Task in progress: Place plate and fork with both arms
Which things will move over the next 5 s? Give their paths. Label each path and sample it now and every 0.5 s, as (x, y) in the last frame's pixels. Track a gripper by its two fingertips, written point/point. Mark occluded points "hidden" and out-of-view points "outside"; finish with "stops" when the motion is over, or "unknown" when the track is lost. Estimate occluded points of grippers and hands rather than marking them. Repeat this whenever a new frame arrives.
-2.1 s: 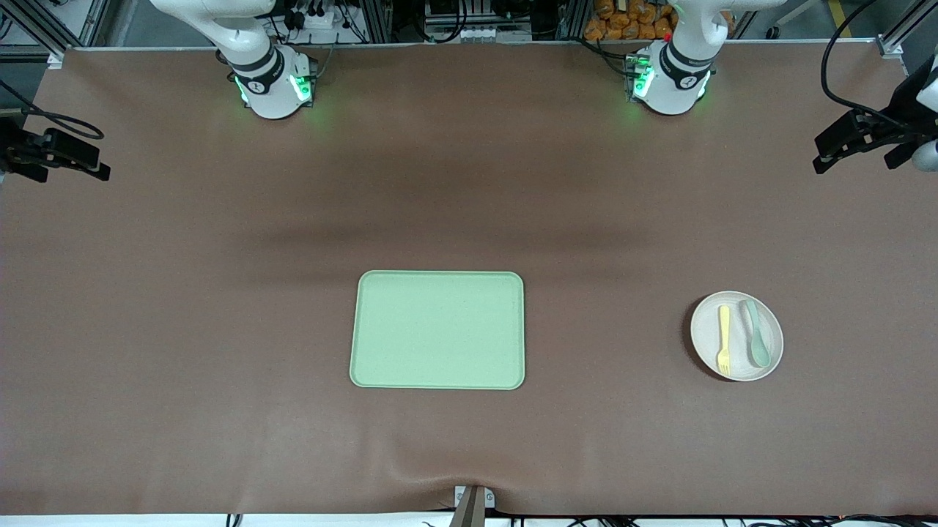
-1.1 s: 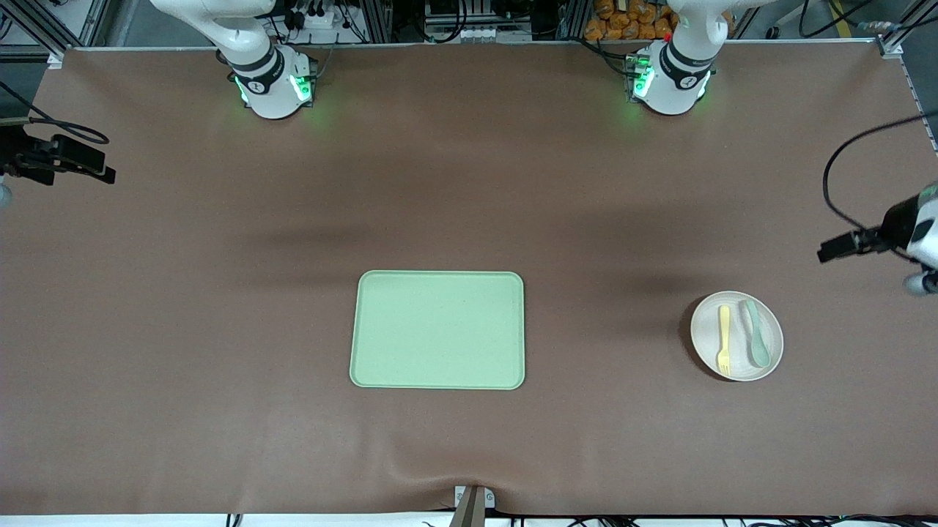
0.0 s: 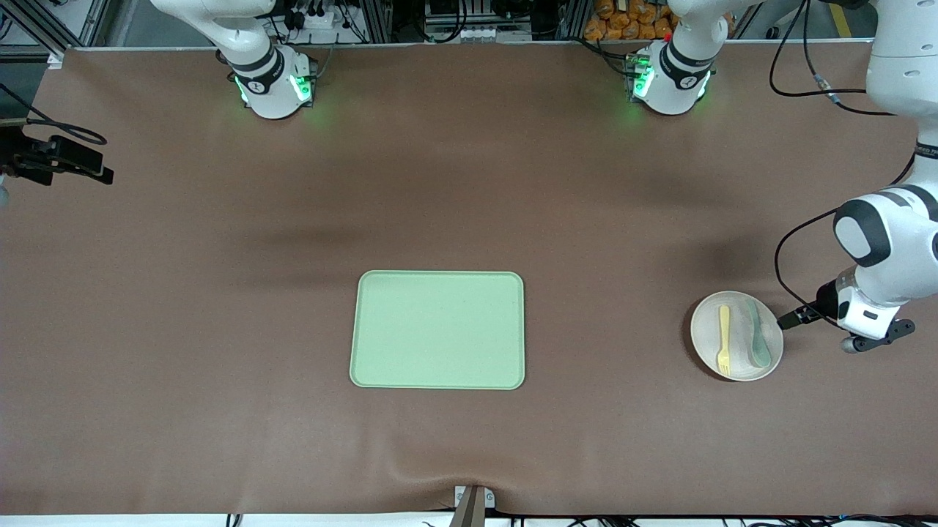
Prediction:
round beige plate: (737, 337) (737, 337) (736, 337) (725, 341) (689, 354) (603, 350) (520, 337) (482, 329) (475, 330) stops
yellow fork: (724, 340) (724, 340) (723, 340) (714, 344) (678, 357) (593, 354) (511, 341) (475, 334) (468, 335) stops
pale green spoon: (756, 334) (756, 334) (756, 334) (746, 339) (710, 351) (627, 348) (543, 336) (505, 327) (498, 328) stops
robot's left gripper: (782, 326)/(808, 315) (773, 328)/(793, 319) (770, 329)/(780, 323) (766, 328)/(768, 327) (729, 339)/(730, 338) (647, 338)/(648, 338) (551, 323)/(552, 323) (519, 314)/(521, 314) (514, 318)/(515, 318) (503, 329)/(523, 322) (594, 334)/(635, 317)
robot's right gripper: (54, 180)/(110, 178) (55, 180)/(111, 179) (55, 180)/(111, 180) (63, 178)/(118, 177) (68, 180)/(122, 179) (73, 185)/(127, 183) (90, 200)/(141, 199) (161, 251)/(211, 244) (231, 277)/(279, 264) (290, 300)/(334, 286) (365, 309)/(407, 298)

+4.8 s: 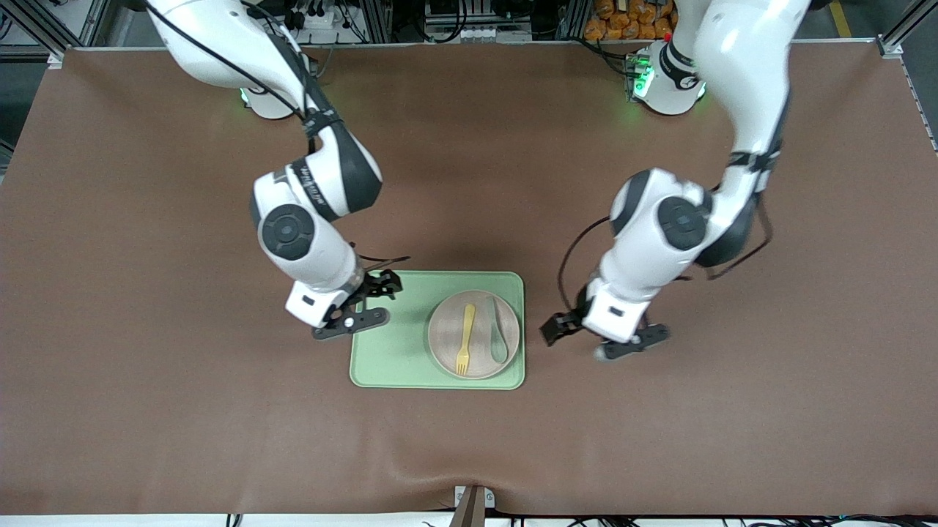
robot's left gripper: (548, 340)/(586, 327) (714, 290)/(759, 271) (838, 209)/(893, 197) (835, 193)/(894, 186) (819, 188)/(878, 183) (818, 189)/(877, 183) stops
robot's right gripper: (346, 308)/(388, 296) (402, 312)/(443, 304) (427, 329)/(467, 319) (444, 329)/(477, 319) (448, 336)/(479, 327) (451, 337)/(479, 327) (452, 335)/(479, 325) (454, 335)/(476, 327) (462, 333)/(466, 332) (460, 335)/(464, 334) (455, 324)/(460, 323)

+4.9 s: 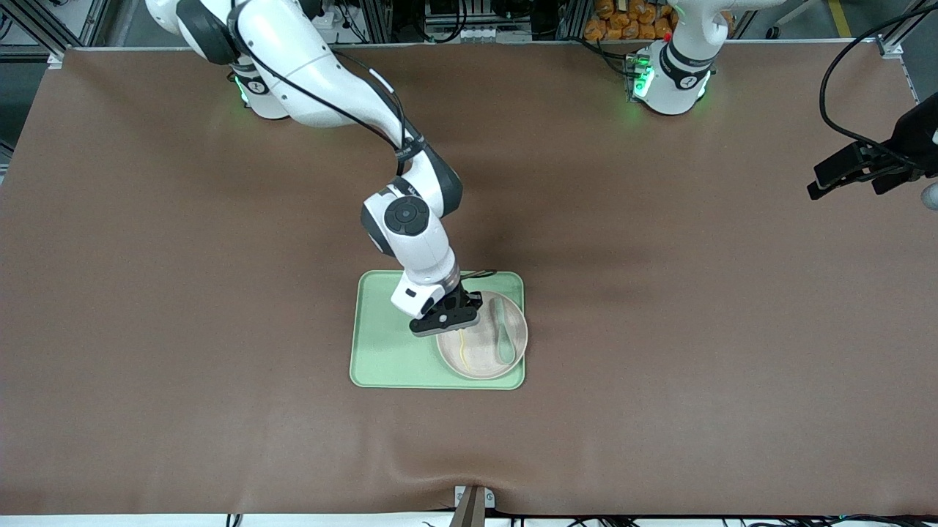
yellow fork: (462, 334) (412, 334) (387, 338) (388, 335) (388, 332) stops
robot's right gripper: (458, 327)/(462, 326) (415, 321)/(419, 321) (388, 325)/(391, 325) (388, 322)/(391, 323) (389, 321)/(393, 321) (389, 320)/(393, 320) (386, 319)/(398, 320) (372, 315)/(408, 319) (352, 313)/(391, 315) (277, 307)/(319, 307) (176, 264)/(224, 264)

